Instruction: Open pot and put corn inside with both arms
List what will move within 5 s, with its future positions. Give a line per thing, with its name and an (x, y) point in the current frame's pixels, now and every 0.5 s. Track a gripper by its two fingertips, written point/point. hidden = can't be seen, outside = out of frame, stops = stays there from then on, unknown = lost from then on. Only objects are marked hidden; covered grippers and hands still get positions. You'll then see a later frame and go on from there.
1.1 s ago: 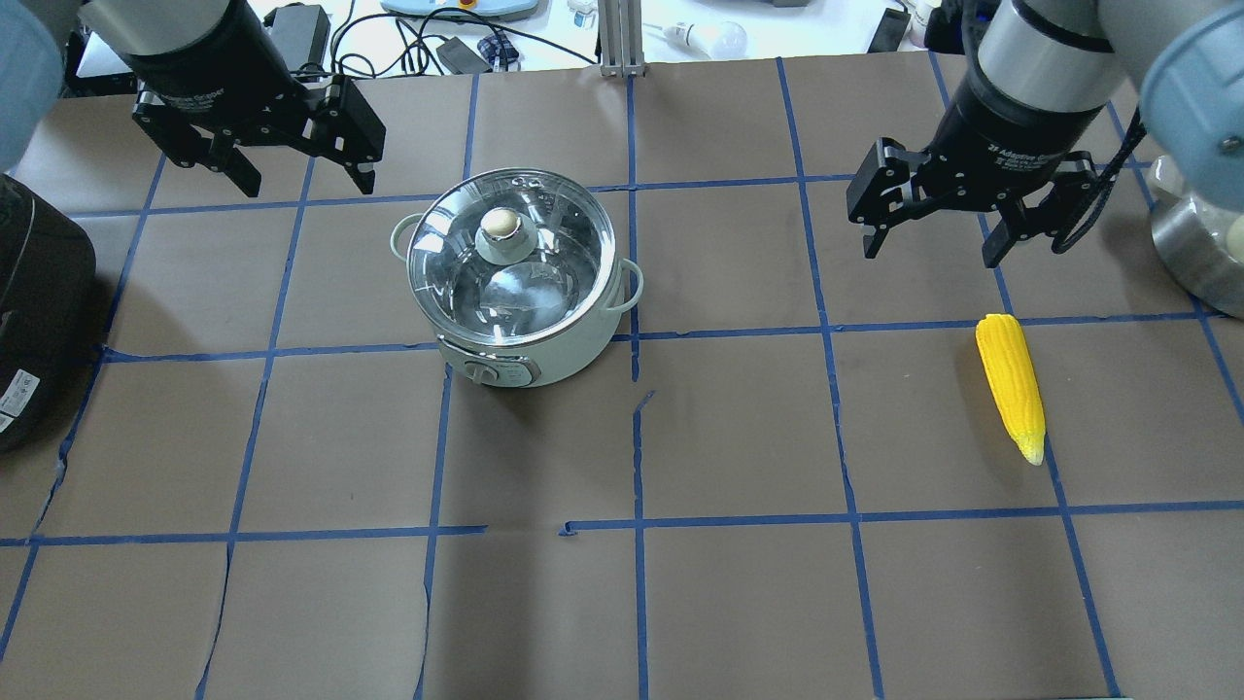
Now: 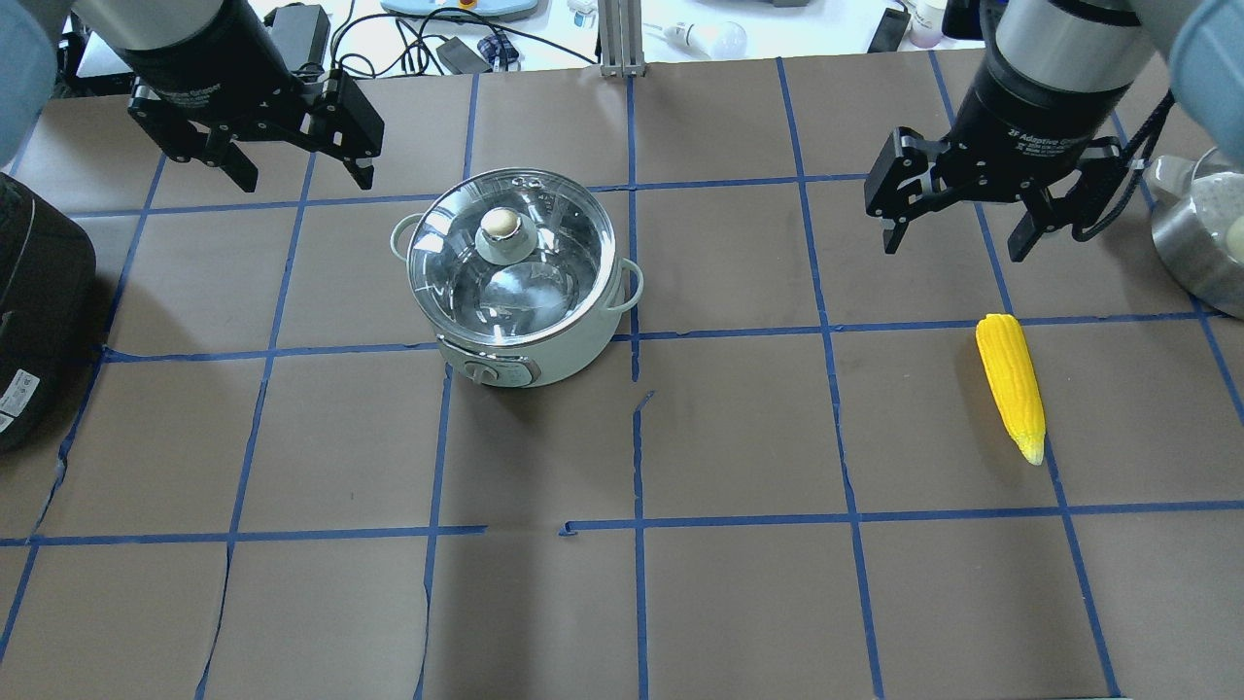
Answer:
glass pot lid: (511, 257) (511, 257) (511, 257) (511, 257) (511, 257) (511, 257) (511, 257) (509, 251) (497, 237) (374, 192) (227, 233)
robot's left gripper: (260, 185)/(365, 181) (262, 185)/(367, 181) (262, 183)/(367, 180) (286, 180)/(388, 174) (414, 186)/(503, 177) (456, 211)/(536, 205) (465, 227)/(541, 223) (480, 234)/(535, 230) (474, 211)/(516, 208) (343, 168)/(388, 162) (178, 209)/(219, 203)
robot's right gripper: (892, 246)/(1006, 254) (892, 246)/(1006, 254) (891, 244)/(1005, 251) (892, 242)/(1006, 250) (897, 245)/(1008, 253) (971, 243)/(1069, 247) (998, 299)/(1082, 300) (965, 361)/(1041, 362) (977, 371)/(1051, 368) (985, 377)/(1054, 375) (990, 380)/(1038, 379)

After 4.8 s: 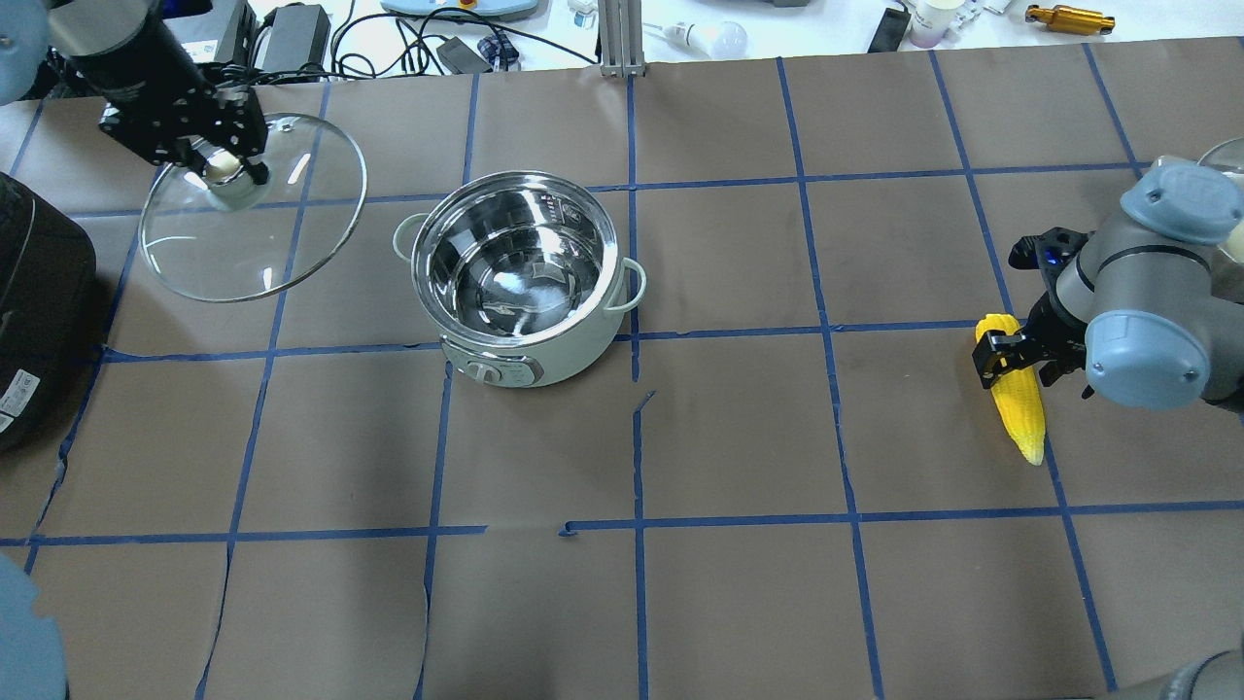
glass pot lid: (253, 206) (209, 268) (246, 306) (262, 317) (267, 323) stops
yellow corn cob: (1013, 385) (1018, 358) (979, 279) (757, 199) (584, 196) (525, 241) (520, 263) (517, 276) stops
robot's left gripper: (226, 183)/(269, 178) (178, 252)/(216, 247) (220, 291)/(254, 287) (235, 302)/(270, 297) (238, 308)/(272, 303) (218, 300)/(281, 291) (197, 264)/(267, 256) (167, 222)/(248, 213) (208, 167)/(304, 156) (320, 161)/(420, 156) (320, 166)/(422, 162)
robot's right gripper: (986, 381)/(1044, 379) (1007, 360)/(1039, 360) (960, 267)/(995, 267) (745, 177)/(773, 179) (577, 170)/(603, 171) (516, 220)/(540, 219) (495, 248)/(541, 242) (496, 216)/(575, 207) (647, 152)/(733, 156) (817, 197)/(914, 201) (892, 227)/(1000, 231)

